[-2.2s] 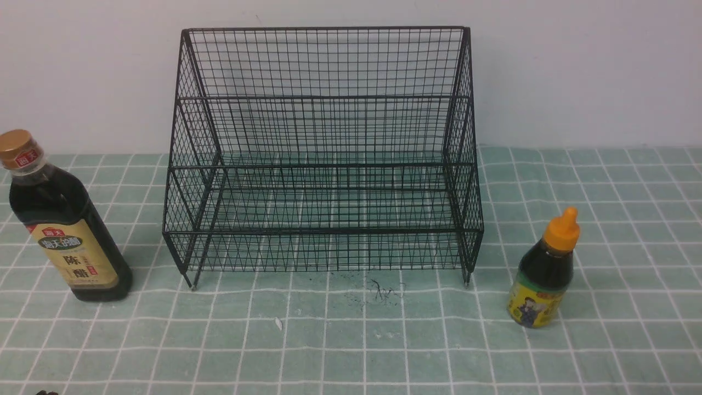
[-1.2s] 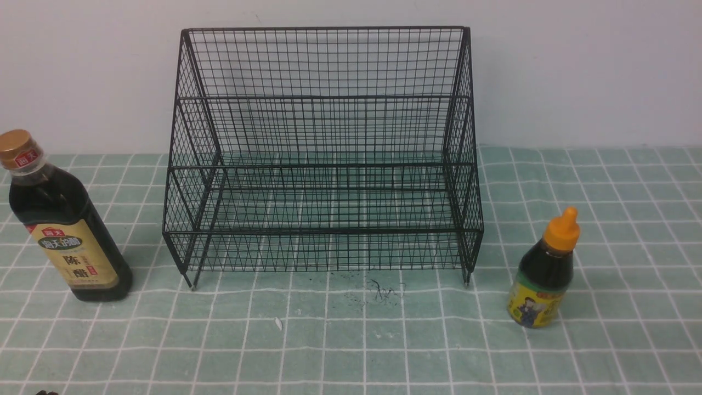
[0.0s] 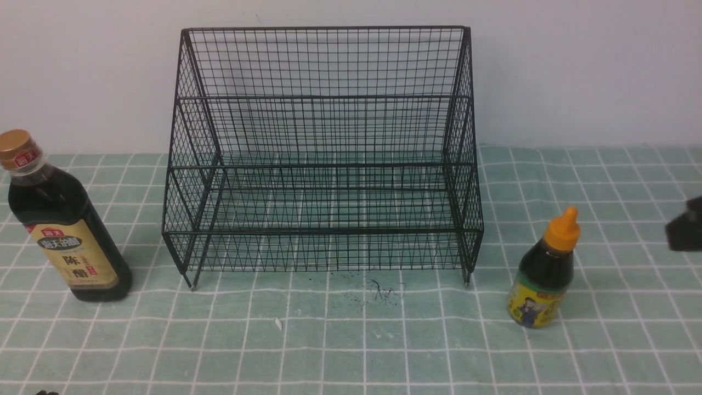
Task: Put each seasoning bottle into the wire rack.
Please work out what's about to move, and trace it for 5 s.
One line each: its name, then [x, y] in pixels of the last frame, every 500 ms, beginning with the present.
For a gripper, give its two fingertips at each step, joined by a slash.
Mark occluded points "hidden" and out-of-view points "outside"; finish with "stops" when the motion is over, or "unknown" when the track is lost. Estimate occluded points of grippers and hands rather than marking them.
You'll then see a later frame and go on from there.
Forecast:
small orange-capped sauce bottle: [544, 271] [545, 271] [557, 215] [500, 159] [453, 159] [445, 178] [436, 197] [433, 205] stops
robot's right gripper: [676, 236]/outside [542, 235]/[596, 228] [560, 216]/[589, 209] [484, 116]/[512, 106] [429, 132]/[454, 123] [421, 191]/[444, 180] [447, 111]/[489, 95] outside outside outside outside

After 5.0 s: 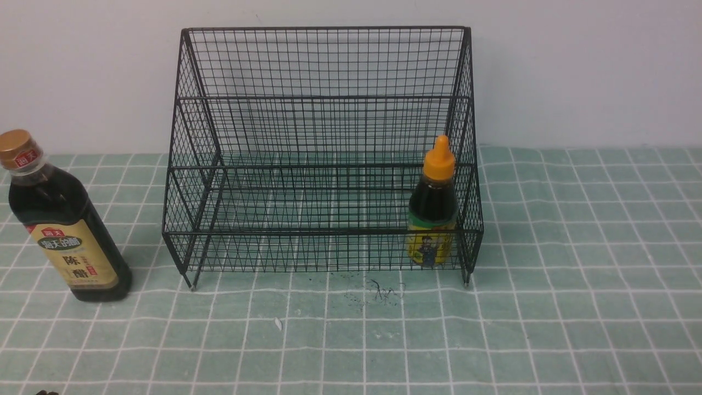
tall dark vinegar bottle: [65, 222] [65, 222] [65, 222] [65, 222] [65, 222] [65, 222] [65, 222] [63, 222] [27, 145] [41, 48] [130, 21]
robot's left gripper: outside outside outside outside outside outside outside/[10, 108] outside/[37, 137] outside outside outside

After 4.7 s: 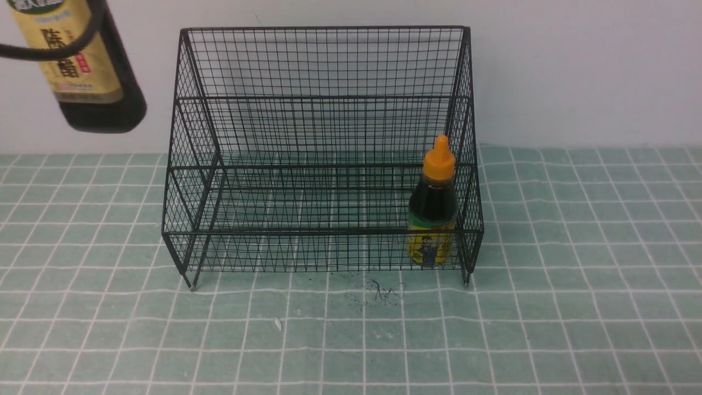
tall dark vinegar bottle: [66, 18] [173, 24] [189, 53] [210, 84] [222, 105] [227, 119] [253, 128] [260, 124] stops
robot's left gripper: outside outside outside outside [203, 9]/[232, 7] [206, 20]/[235, 19] outside outside outside outside outside

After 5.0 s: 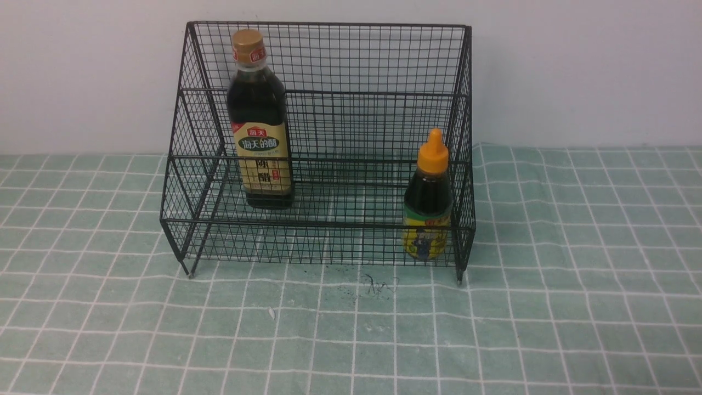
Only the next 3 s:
robot's left gripper: outside outside outside [26, 390]/[26, 390] outside stops

